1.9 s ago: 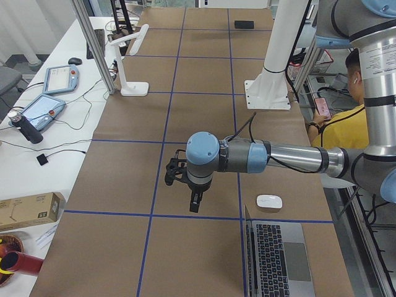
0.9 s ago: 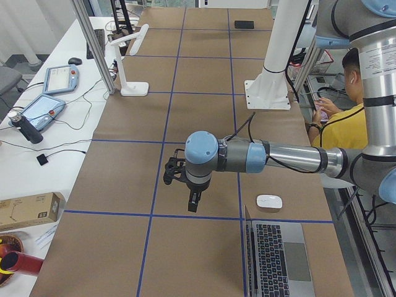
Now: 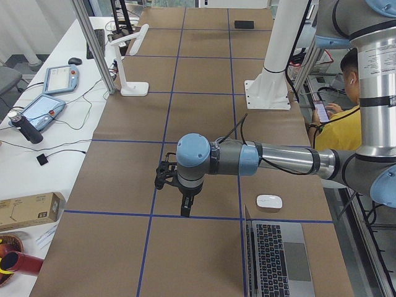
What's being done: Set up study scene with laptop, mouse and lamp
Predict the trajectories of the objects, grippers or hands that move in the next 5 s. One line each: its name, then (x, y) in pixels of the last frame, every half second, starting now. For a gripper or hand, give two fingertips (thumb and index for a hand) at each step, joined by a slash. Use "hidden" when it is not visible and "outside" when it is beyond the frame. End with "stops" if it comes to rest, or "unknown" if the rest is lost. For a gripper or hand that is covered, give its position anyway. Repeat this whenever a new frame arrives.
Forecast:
grey laptop: (276, 260) (276, 260) (276, 260) (276, 260) (276, 260) (276, 260) (276, 260) (269, 256) (243, 243) (218, 226) (200, 186)
robot's left gripper: (186, 212)/(192, 189) (178, 217)/(183, 193) (185, 234)/(186, 208) (219, 251)/(204, 227) (256, 254)/(231, 240) (264, 254)/(240, 248) (265, 252)/(248, 249) (246, 241)/(244, 241) (228, 230)/(226, 229) (200, 194)/(198, 194) (164, 148)/(163, 148)

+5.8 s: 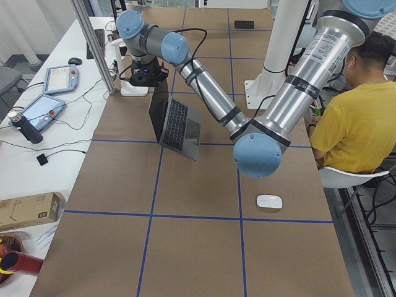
grey laptop: (173, 124) (175, 111) (175, 104) (173, 104) (171, 105) stops
robot's left gripper: (158, 86)/(157, 86) (163, 71)/(162, 71) (158, 72)/(157, 72) (156, 75)/(155, 75) (152, 79)/(152, 79) (153, 81)/(151, 81) (157, 79)/(145, 79) (162, 81)/(146, 77) (170, 100)/(155, 89) (169, 129)/(159, 114) (167, 166)/(164, 147)
robot's right gripper: (206, 7)/(204, 1) (206, 7)/(204, 1) (206, 7)/(204, 1) (206, 7)/(204, 1) (206, 7)/(204, 1) (206, 7)/(204, 1) (206, 7)/(204, 1) (205, 6)/(204, 1) (206, 6)/(204, 1) (212, 3)/outside (215, 3)/outside

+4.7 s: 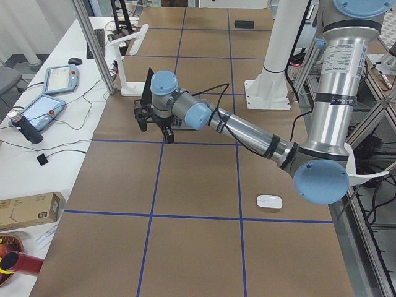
hand on the left: outside outside outside outside outside outside (36, 45)/(36, 50) outside outside outside (27, 75)/(30, 79)
robot's left gripper: (167, 143)/(160, 126) (170, 180)/(169, 160) (181, 198)/(180, 176) (187, 204)/(185, 182) (191, 208)/(189, 185) (191, 208)/(188, 185) (192, 209)/(189, 186) (192, 210)/(190, 187) stops
robot's right gripper: (214, 3)/outside (215, 2)/outside (219, 1)/outside (229, 6)/(239, 3) (234, 10)/(244, 7) (233, 13)/(242, 8) (234, 18)/(243, 13) (233, 22)/(241, 16) stops

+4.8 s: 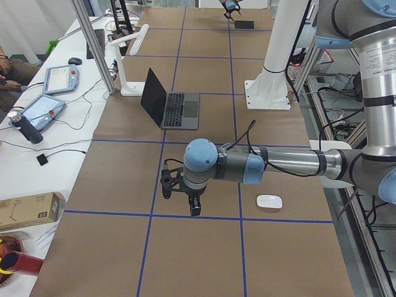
black mouse pad: (244, 25) (244, 25) (244, 25) (243, 25) (243, 25) (234, 27) (220, 31) (202, 35) (193, 43) (192, 53) (195, 64)
green-handled reacher stick: (80, 28) (80, 28) (67, 38) (51, 48) (36, 58) (52, 90) (59, 105) (59, 109) stops
hand on the left: (19, 85)/(22, 90) (46, 52)/(49, 55) (43, 49)/(47, 52) (38, 48)/(41, 51) (33, 47)/(36, 51) (43, 54)/(47, 58) (42, 60)/(45, 65) (35, 64)/(36, 72) (59, 56)/(62, 58) (76, 50)/(82, 47) (72, 56)/(79, 54)
hand on the right: outside outside outside outside (41, 41)/(47, 42) (46, 41)/(52, 42) (49, 40)/(55, 41) (51, 39)/(58, 40) (66, 34)/(72, 33) (78, 28)/(84, 26) (80, 27)/(86, 25)
robot's left gripper: (193, 211)/(190, 188) (194, 212)/(192, 189) (194, 213)/(191, 189) (194, 213)/(191, 190) (194, 213)/(191, 190) (194, 213)/(191, 190) (194, 214)/(191, 191) (195, 215)/(192, 191) (195, 216)/(192, 192) (196, 217)/(192, 194) (196, 219)/(192, 196)
robot's right gripper: (235, 22)/(241, 17) (236, 23)/(242, 17) (237, 23)/(243, 18) (239, 22)/(241, 20) (238, 22)/(238, 22) (231, 22)/(231, 22) (216, 24)/(216, 24) (202, 26)/(202, 26) (192, 34)/(192, 34) (192, 47)/(192, 47) (200, 56)/(200, 56)

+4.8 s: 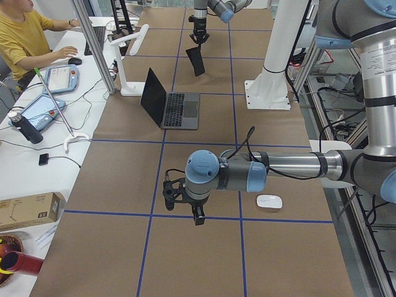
black mouse pad: (196, 61) (195, 70) (189, 75) (183, 79) (180, 80) (178, 80) stops
hand on the left: (71, 54)/(78, 51) (75, 61)/(81, 60) stops
hand on the right: (80, 26)/(85, 24) (80, 29)/(86, 28) (80, 30)/(85, 30) (79, 31)/(84, 32) stops
robot's left gripper: (196, 219)/(192, 196) (196, 219)/(192, 196) (196, 219)/(191, 196) (196, 219)/(192, 196) (196, 219)/(192, 196) (196, 220)/(192, 197) (195, 219)/(191, 196) (189, 210)/(186, 186) (185, 201)/(185, 177) (194, 183)/(197, 160) (217, 194)/(219, 173)
robot's right gripper: (199, 51)/(199, 51) (192, 66)/(192, 66) (179, 69)/(179, 69) (172, 74)/(172, 74) (170, 76)/(171, 76) (170, 75)/(170, 75) (166, 74)/(173, 74) (166, 66)/(177, 64) (172, 52)/(180, 47) (181, 36)/(184, 31) (188, 25)/(190, 20)

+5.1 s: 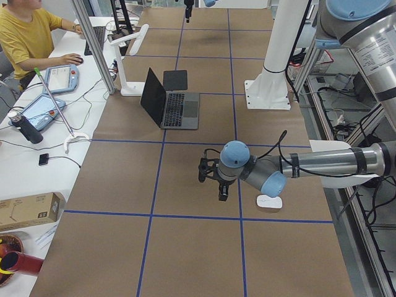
white computer mouse: (269, 202) (269, 202) (269, 202) (269, 202) (269, 200) (270, 200) hidden hidden hidden hidden (234, 135)
robot's left gripper: (223, 197)/(225, 177) (247, 204)/(248, 185) (260, 210)/(260, 192) (268, 211)/(267, 193) (273, 207)/(272, 190) (275, 210)/(274, 194) (275, 207)/(274, 195) (280, 194)/(279, 182) (272, 172)/(271, 160) (252, 154)/(251, 143) (233, 135)/(233, 125)
robot's right gripper: (189, 24)/(191, 18) (192, 21)/(194, 15) (193, 20)/(194, 15) (193, 20)/(194, 15) (192, 20)/(194, 14) (192, 20)/(193, 14) (192, 20)/(193, 14) (192, 20)/(193, 14) (192, 19)/(194, 13) (195, 15)/(196, 9) (201, 9)/(201, 4)

